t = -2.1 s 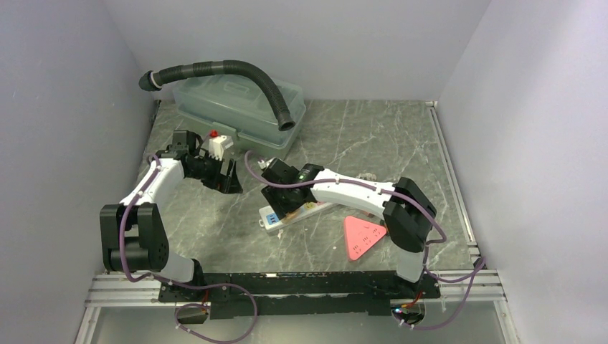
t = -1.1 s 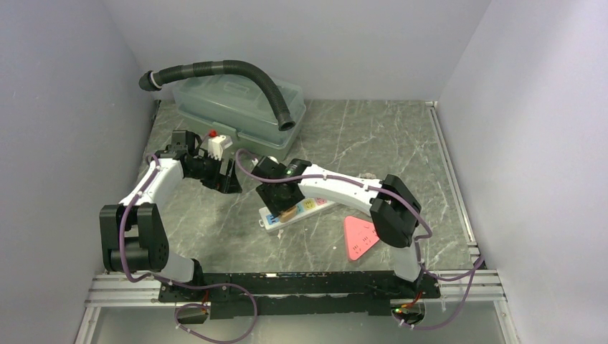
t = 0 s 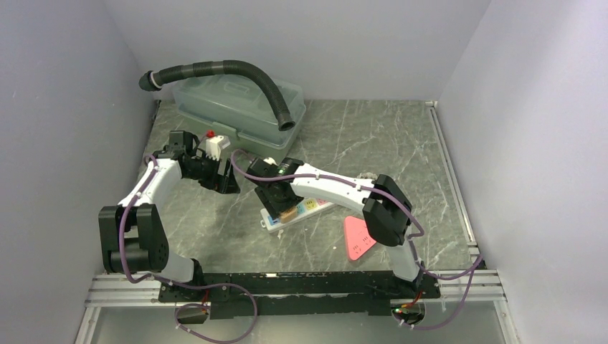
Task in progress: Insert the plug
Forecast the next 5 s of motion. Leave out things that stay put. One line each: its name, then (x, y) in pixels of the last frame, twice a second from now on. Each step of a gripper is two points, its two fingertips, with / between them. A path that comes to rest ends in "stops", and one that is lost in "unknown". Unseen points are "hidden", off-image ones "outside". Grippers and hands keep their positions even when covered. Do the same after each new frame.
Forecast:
tan cube plug adapter: (287, 211) (288, 211) (289, 211) (294, 215) (295, 212) (275, 194) (267, 180) (269, 178) (272, 174) (271, 171) (279, 184)
robot's left gripper: (224, 184)/(240, 190) (223, 182)/(239, 188) (222, 182)/(238, 189) (225, 181)/(239, 187) (246, 184)/(255, 196) (253, 163)/(256, 186) (259, 167)/(258, 195) (267, 165)/(265, 193) (268, 164)/(270, 183) (264, 162)/(268, 180) (261, 159)/(269, 184)
robot's right gripper: (279, 214)/(294, 205) (279, 214)/(294, 205) (280, 215)/(294, 204) (288, 214)/(303, 206) (286, 214)/(300, 208) (269, 193)/(282, 191) (260, 179)/(272, 180) (257, 175)/(269, 177) (258, 170)/(271, 172) (256, 170)/(274, 172) (261, 175)/(275, 176)

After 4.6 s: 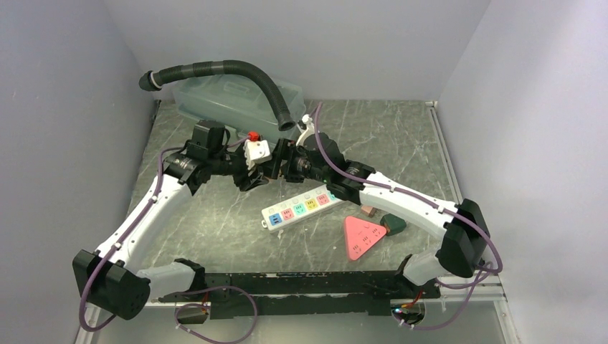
tan cube plug adapter: (271, 171) (281, 186) (289, 201) (293, 212) (290, 215) (283, 220) (278, 223) hidden hidden hidden hidden
robot's left gripper: (264, 162)/(268, 180) (260, 160)/(268, 186) (239, 184)/(253, 201) stops
robot's right gripper: (257, 170)/(274, 172) (262, 177)/(277, 178) (291, 215)/(308, 211) (293, 217)/(310, 213) (288, 222)/(302, 212) (286, 227)/(297, 215) (281, 236)/(287, 221) (281, 214)/(290, 202) (289, 212)/(306, 206) (286, 213)/(304, 207) (283, 215)/(300, 209)

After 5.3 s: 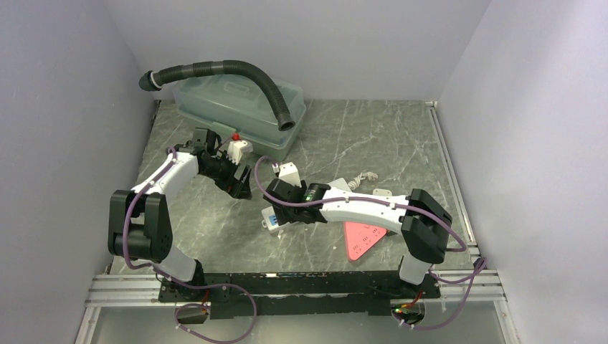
tan cube plug adapter: hidden hidden hidden hidden hidden hidden (285, 213) (276, 212) (270, 212) stops
white power strip: (307, 205) (307, 205) (307, 205) (307, 205) (307, 205) (307, 205) (306, 205) (297, 206) (291, 207) stops
robot's left gripper: (237, 185)/(251, 197) (236, 185)/(251, 196) (235, 184)/(250, 196) (234, 184)/(249, 195) (233, 184)/(248, 195) (232, 184)/(247, 194) (229, 180)/(244, 191) (225, 173)/(241, 185) (231, 167)/(246, 181) (281, 181)/(289, 199) (309, 194)/(317, 209)
robot's right gripper: (283, 215)/(300, 209) (284, 216)/(301, 210) (283, 216)/(300, 209) (283, 216)/(300, 209) (283, 217)/(299, 210) (283, 218)/(299, 211) (281, 218)/(296, 211) (258, 229)/(282, 216) (278, 212)/(305, 202) (334, 235)/(362, 237) (342, 242)/(369, 251)

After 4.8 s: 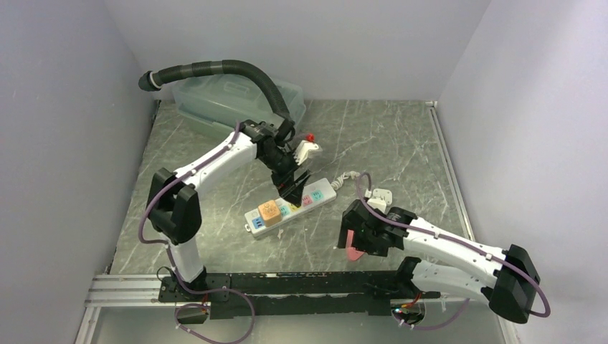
pink triangular socket adapter: (362, 236) (362, 236) (359, 234) (354, 230) (350, 227) (348, 225) (338, 221) (323, 215) (314, 219) (312, 216) (312, 211)
robot's left gripper: (294, 189)/(301, 205) (325, 203)/(336, 212) (332, 215)/(346, 221) (329, 220)/(344, 225) (334, 219)/(347, 224) (340, 218)/(342, 219) (329, 216)/(332, 218) (312, 204)/(313, 206) (309, 206)/(310, 208) (305, 207)/(306, 209) (307, 196)/(307, 197)
robot's right gripper: (341, 244)/(369, 251) (354, 238)/(370, 247) (373, 245)/(380, 248) (364, 240)/(367, 242) (359, 239)/(361, 240) (357, 239)/(360, 241) (338, 204)/(358, 207) (324, 206)/(340, 202) (323, 211)/(328, 208) (326, 209)/(340, 204) (323, 213)/(327, 210)

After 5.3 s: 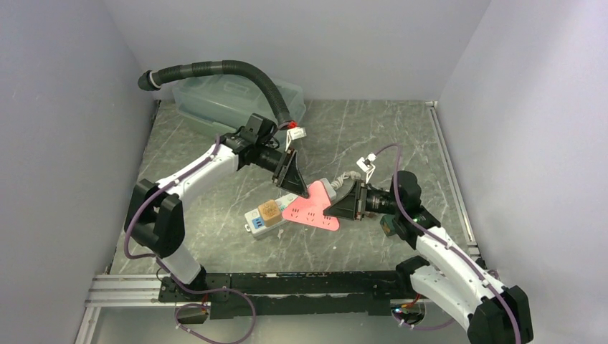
tan cube plug adapter: (270, 212) (270, 212) (270, 212) (270, 212) (250, 211) (237, 210) stops
white power strip: (291, 207) (291, 207) (291, 208) (291, 209) (274, 211) (264, 211) stops
pink triangular socket adapter: (313, 209) (340, 197) (344, 199) (346, 202) (329, 216) (315, 222) (306, 218) (297, 217) (290, 218) stops
robot's left gripper: (307, 192)/(308, 195) (289, 190)/(301, 205) (290, 191)/(302, 208) (292, 197)/(301, 217) (275, 205)/(276, 226) (268, 193)/(268, 217) (264, 159)/(270, 186) (268, 178)/(272, 203) (282, 172)/(283, 197) (285, 172)/(286, 195) (288, 174)/(288, 196)
robot's right gripper: (325, 211)/(326, 210) (350, 199)/(354, 200) (356, 205)/(361, 206) (356, 205)/(360, 206) (348, 213)/(351, 215) (327, 225)/(330, 226) (320, 216)/(323, 217) (305, 215)/(307, 216) (296, 214)/(298, 218) (298, 217)/(299, 222) (301, 217)/(302, 223)

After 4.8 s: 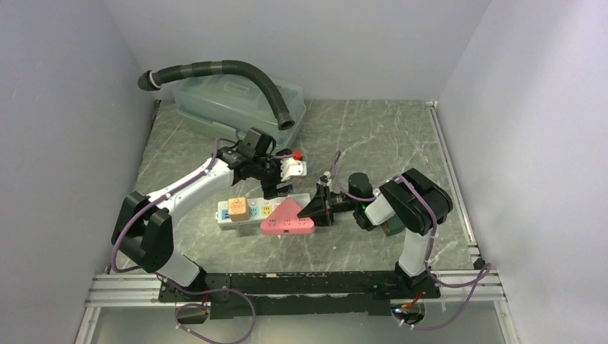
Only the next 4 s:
robot's left gripper: (287, 173)/(287, 195) (289, 178)/(289, 198) (289, 180)/(289, 199) (290, 184)/(289, 203) (292, 185)/(291, 203) (296, 189)/(295, 203) (298, 193)/(297, 207) (296, 200)/(295, 214) (292, 209)/(291, 222)
robot's right gripper: (298, 217)/(299, 222) (301, 217)/(302, 222) (299, 214)/(300, 220) (300, 215)/(302, 220) (301, 215)/(302, 220) (302, 219)/(303, 223) (302, 218)/(304, 224) (302, 219)/(306, 226) (302, 228)/(310, 234)

